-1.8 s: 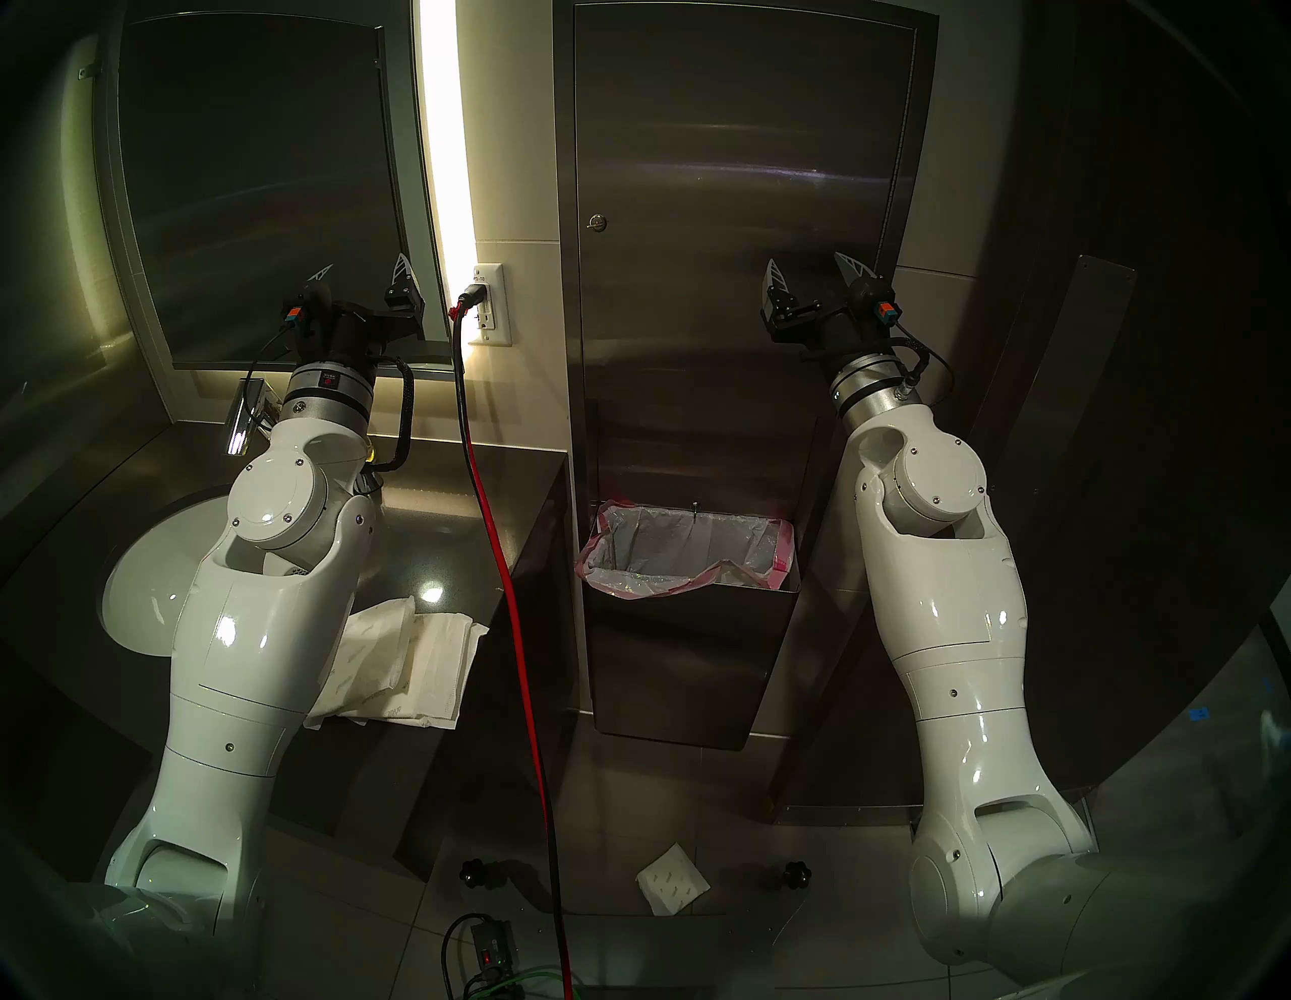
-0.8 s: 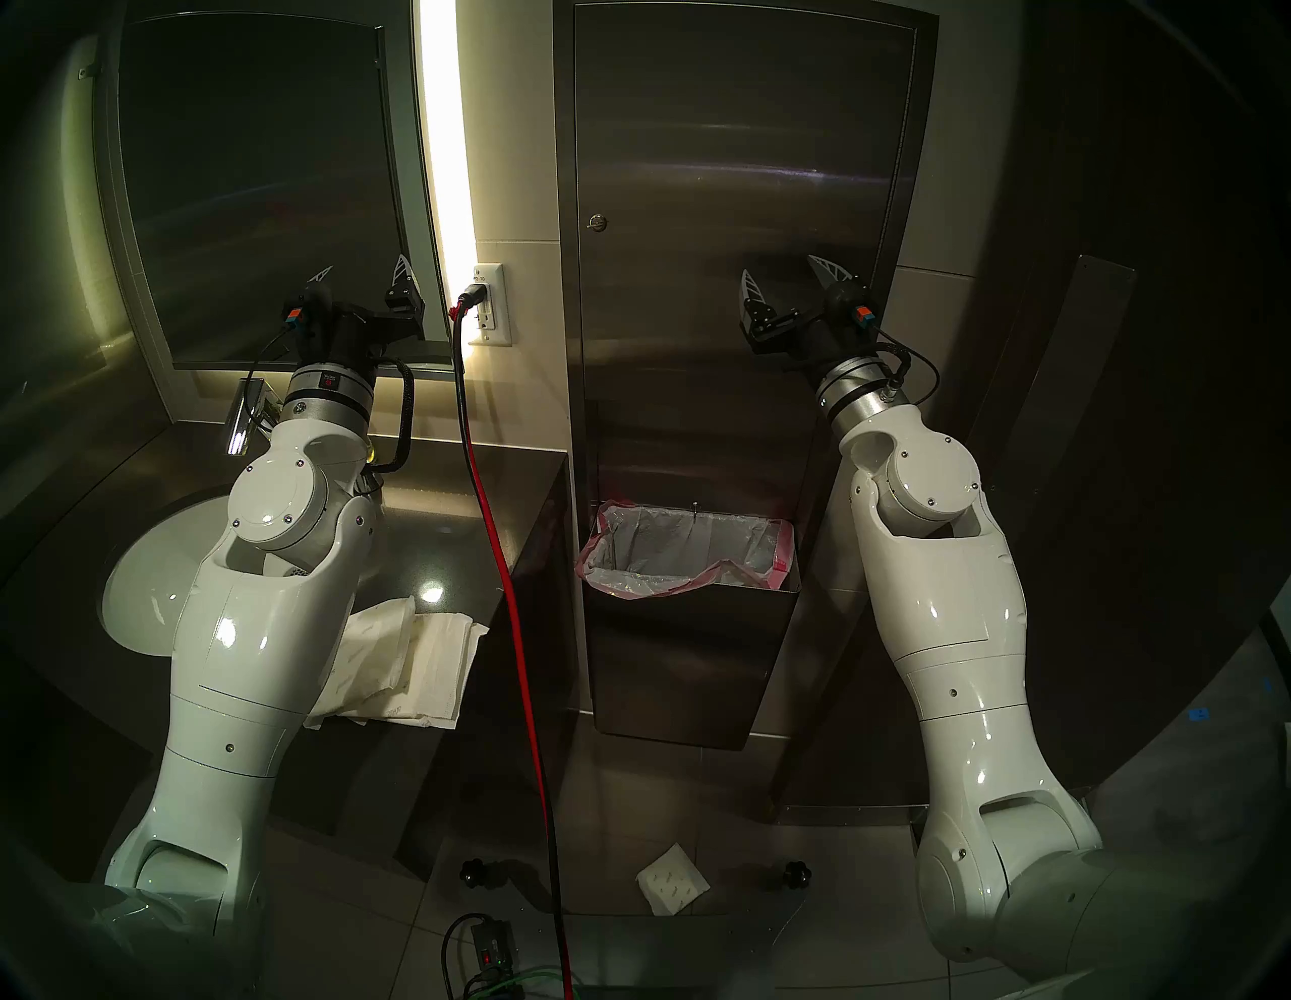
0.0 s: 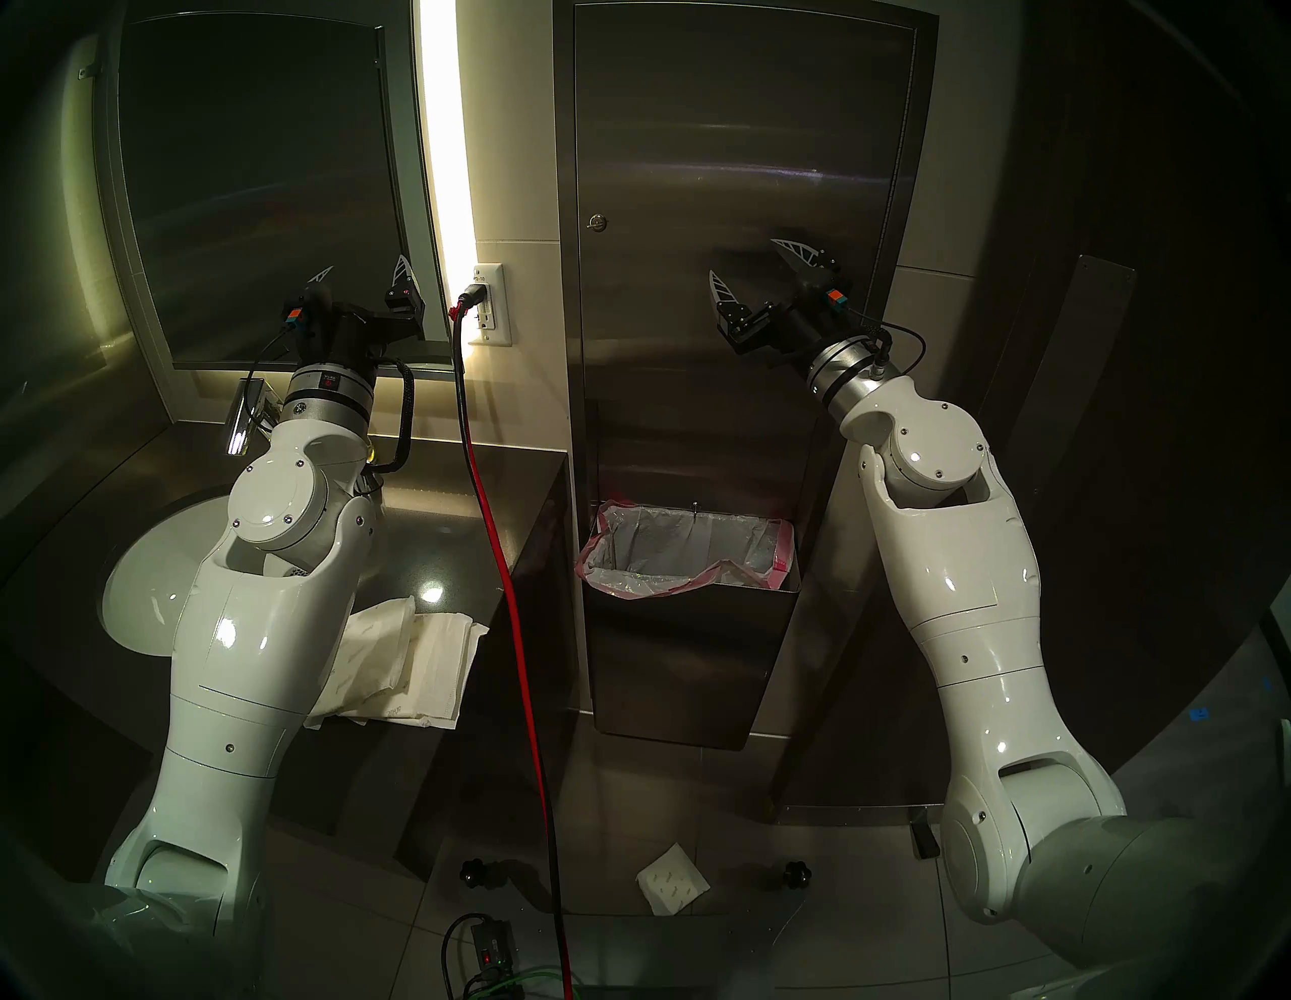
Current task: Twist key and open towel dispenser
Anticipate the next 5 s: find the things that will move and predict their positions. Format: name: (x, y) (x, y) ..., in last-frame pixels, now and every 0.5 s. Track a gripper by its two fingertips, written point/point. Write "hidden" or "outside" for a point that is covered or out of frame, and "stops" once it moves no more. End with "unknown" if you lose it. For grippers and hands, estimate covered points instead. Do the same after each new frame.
robot's right gripper: (792, 261)/(734, 292) (763, 247)/(706, 294) (738, 255)/(688, 310) (715, 227)/(666, 289) (682, 225)/(635, 290) (673, 214)/(629, 278) (659, 219)/(610, 279) (656, 234)/(611, 291) (631, 213)/(593, 274) (618, 210)/(585, 274) (626, 202)/(598, 267)

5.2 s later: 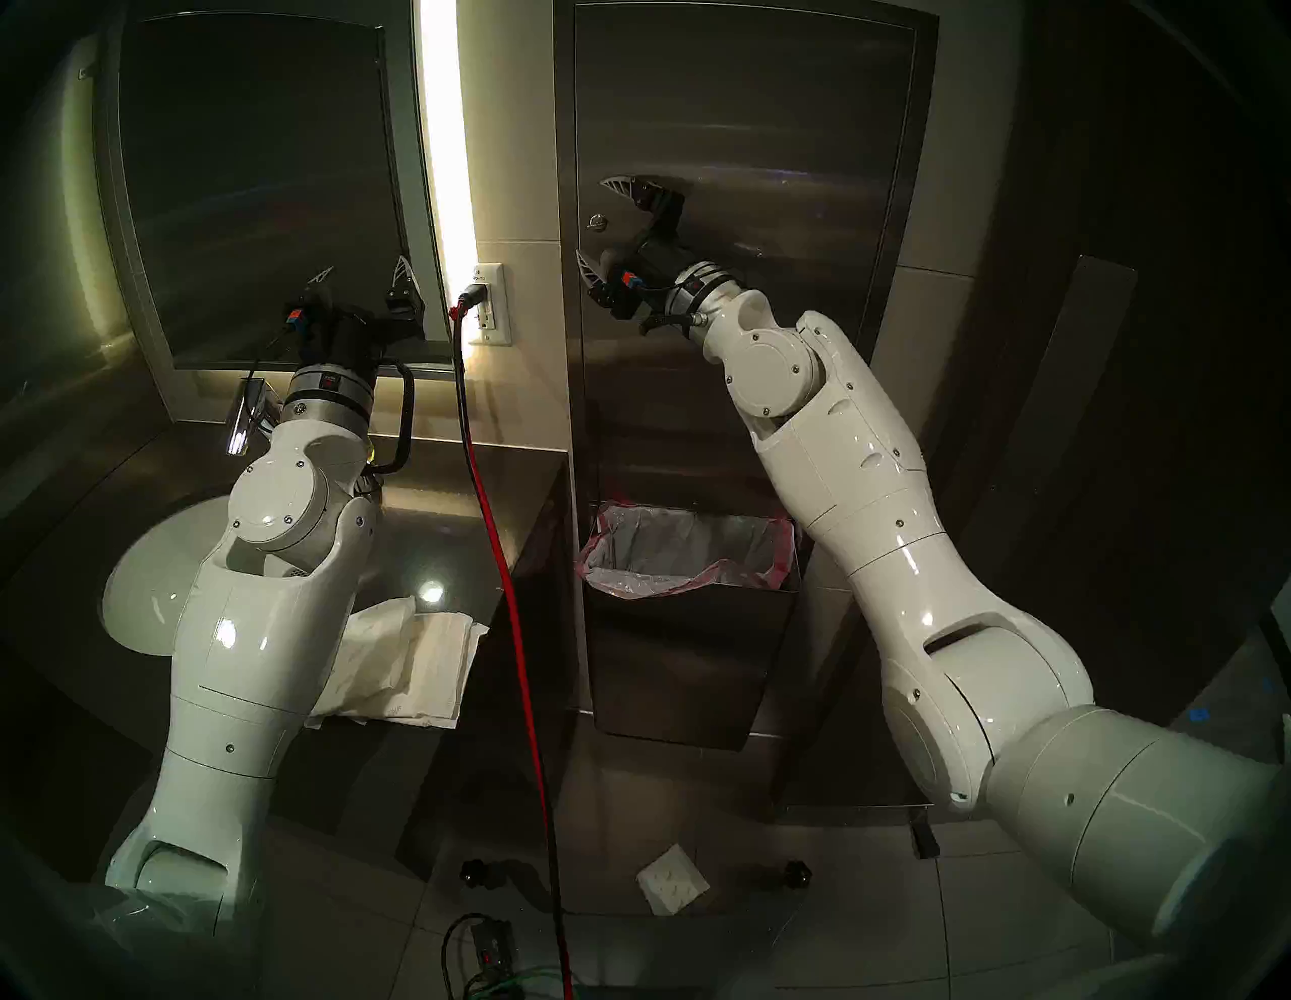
robot's right gripper: (626, 197)/(600, 262) (633, 186)/(609, 252) (628, 184)/(604, 251) (636, 192)/(617, 249) (631, 198)/(615, 245) (628, 198)/(613, 246) (617, 231)/(617, 232) (623, 233)/(622, 235) (615, 234)/(614, 235) (604, 233)/(603, 234) (592, 232)/(591, 233)

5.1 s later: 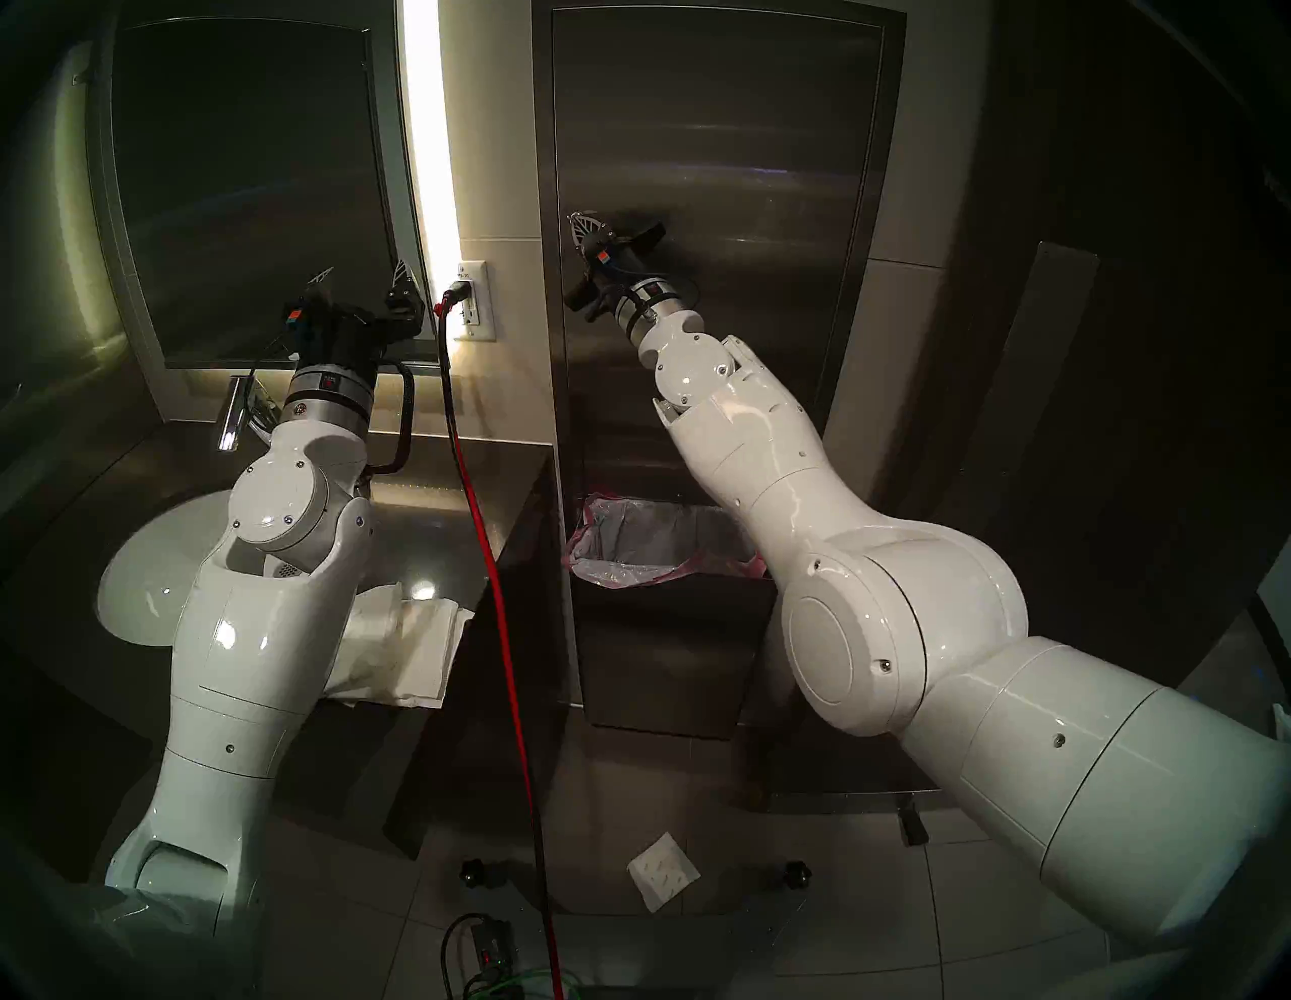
robot's right gripper: (591, 232)/(590, 233) (589, 236)/(587, 236) (628, 251)/(626, 250) (583, 232)/(567, 232) (608, 203)/(544, 225) (614, 221)/(586, 243) (609, 214)/(576, 246) (587, 225)/(585, 227) (597, 237)/(595, 238) (622, 247)/(616, 249) (626, 223)/(573, 254)

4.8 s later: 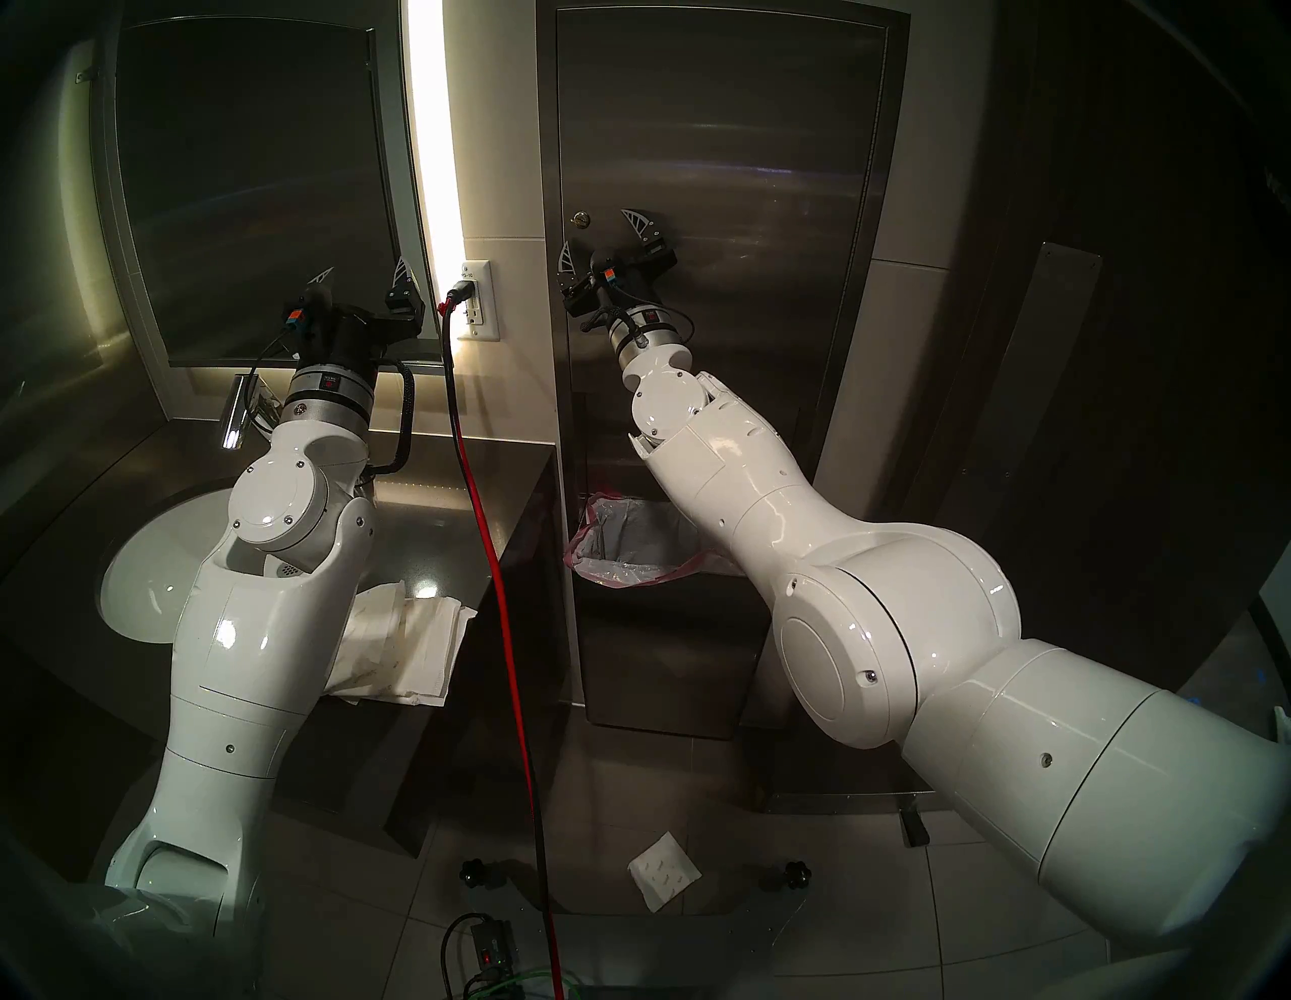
robot's right gripper: (631, 231)/(578, 259) (613, 219)/(570, 248) (590, 233)/(589, 234) (585, 224)/(583, 225) (589, 225)/(588, 226) (588, 229)/(586, 229) (591, 211)/(589, 211) (598, 189)/(596, 189) (617, 237)/(615, 238) (678, 273)/(614, 280) (693, 279)/(624, 291)

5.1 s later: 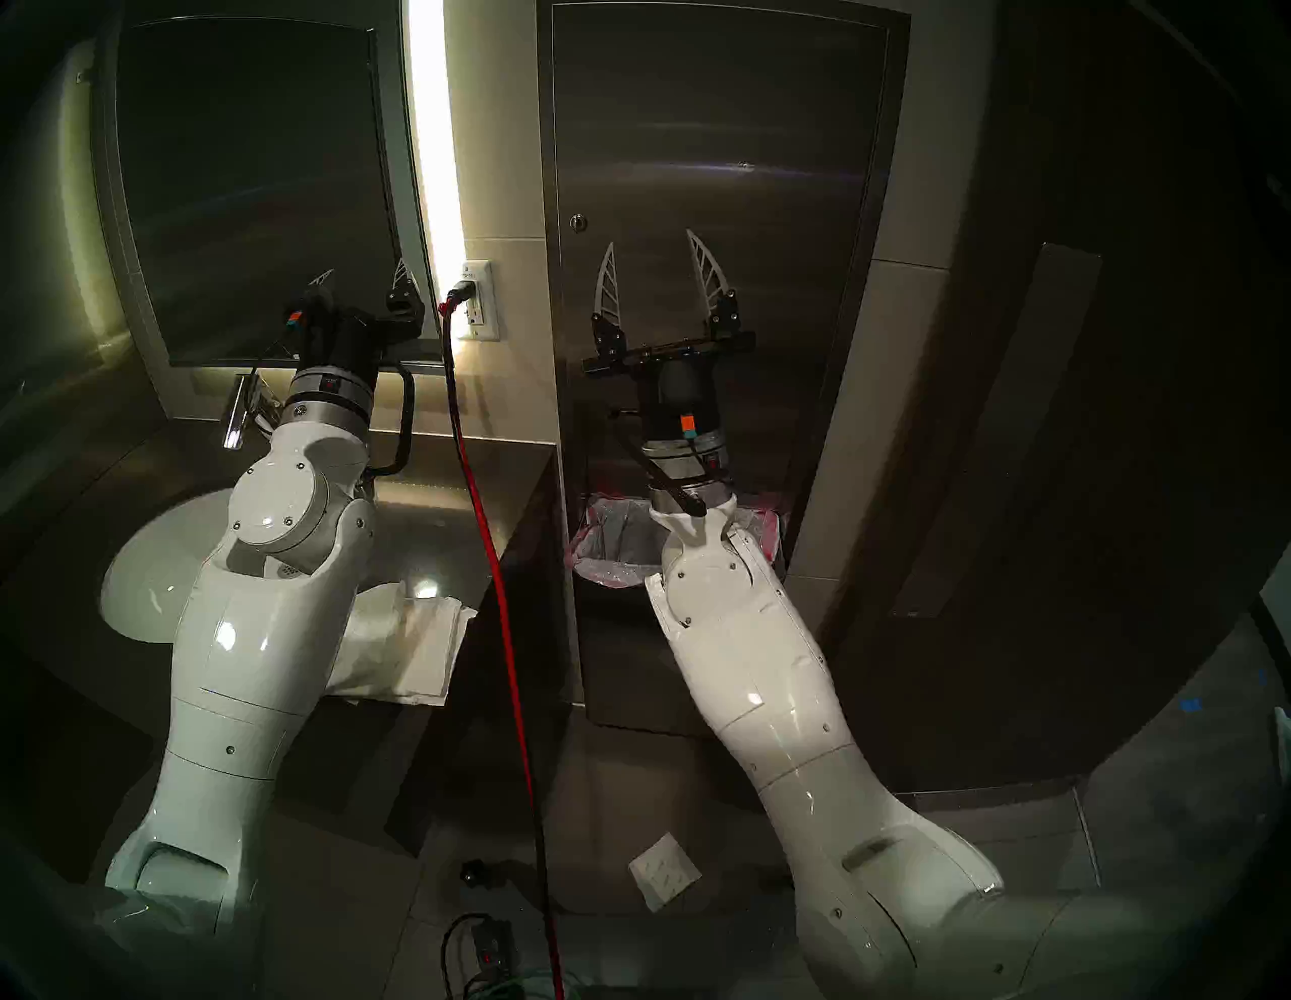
robot's left gripper: (324, 292)/(393, 282) (316, 269)/(387, 263) (373, 261)/(407, 264) (407, 251)/(409, 252) (454, 264)/(456, 265) (464, 277)/(466, 277) (464, 278)/(466, 278) (513, 281)/(515, 282) (525, 276)/(527, 277) stops
robot's right gripper: (697, 280)/(625, 292) (715, 289)/(639, 302) (721, 293)/(645, 309) (717, 304)/(643, 323) stops

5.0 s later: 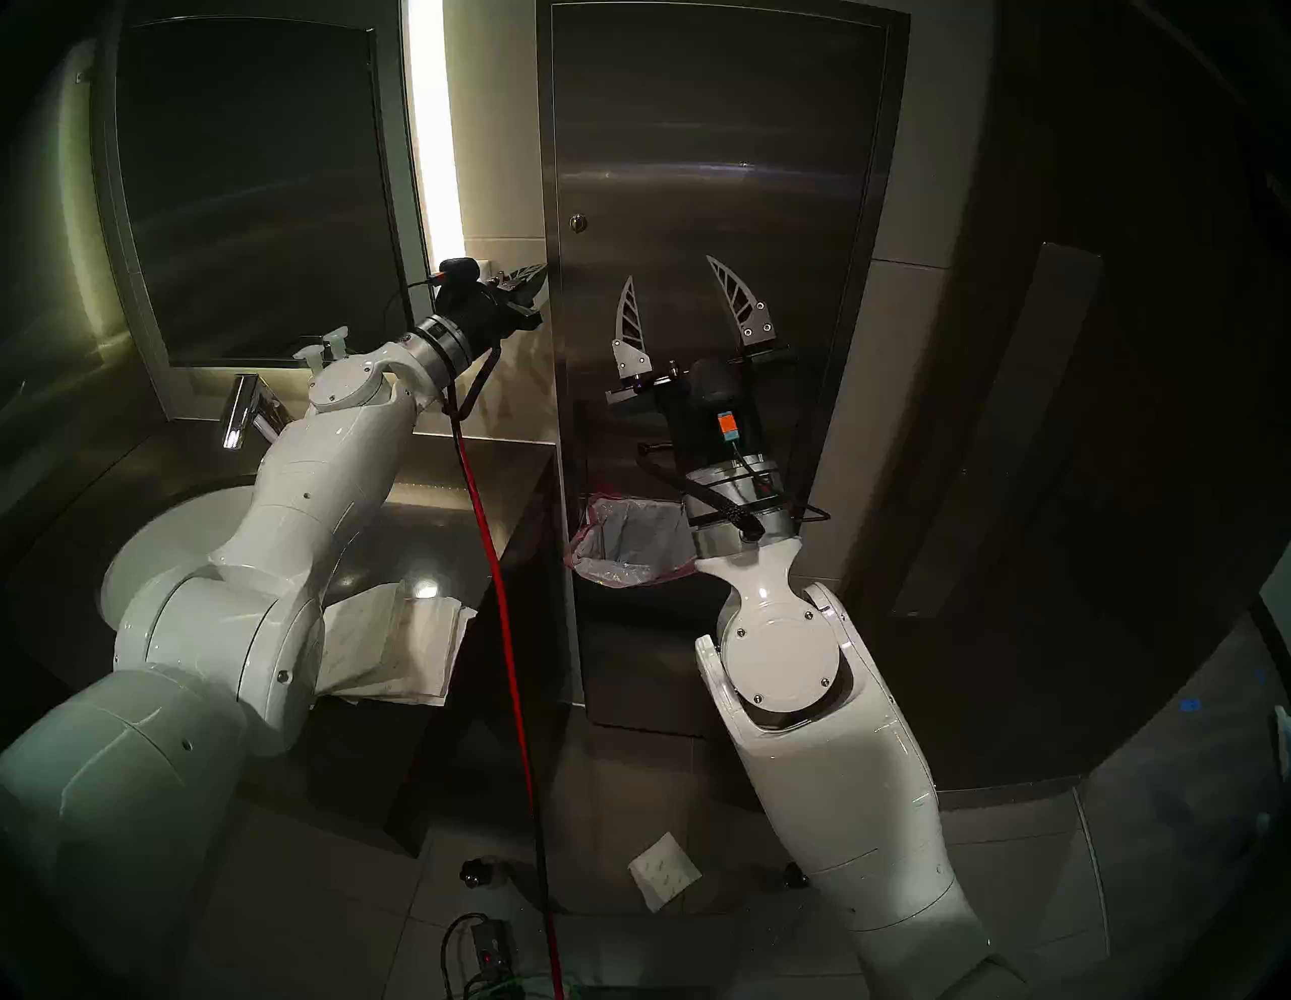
small metal key: (577, 224) (578, 223) (579, 222) (578, 223) (577, 226) (596, 242) (608, 250) (617, 253) (626, 257) stops
robot's left gripper: (523, 276)/(525, 277) (539, 276)/(540, 277) (539, 274)/(540, 275) (540, 260)/(541, 260) (535, 255)/(537, 255) (548, 260)/(549, 261) (635, 293)/(635, 293) (608, 269)/(608, 270) (593, 274)/(594, 275) (548, 273)/(550, 274) (549, 272)/(551, 273)
robot's right gripper: (722, 303)/(648, 322) (722, 303)/(648, 322) (722, 303)/(648, 322) (722, 303)/(648, 322) (722, 303)/(648, 322) (722, 303)/(648, 322) (723, 302)/(648, 321) (724, 302)/(649, 321) (724, 302)/(649, 321) (846, 277)/(737, 290) (966, 285)/(841, 293)

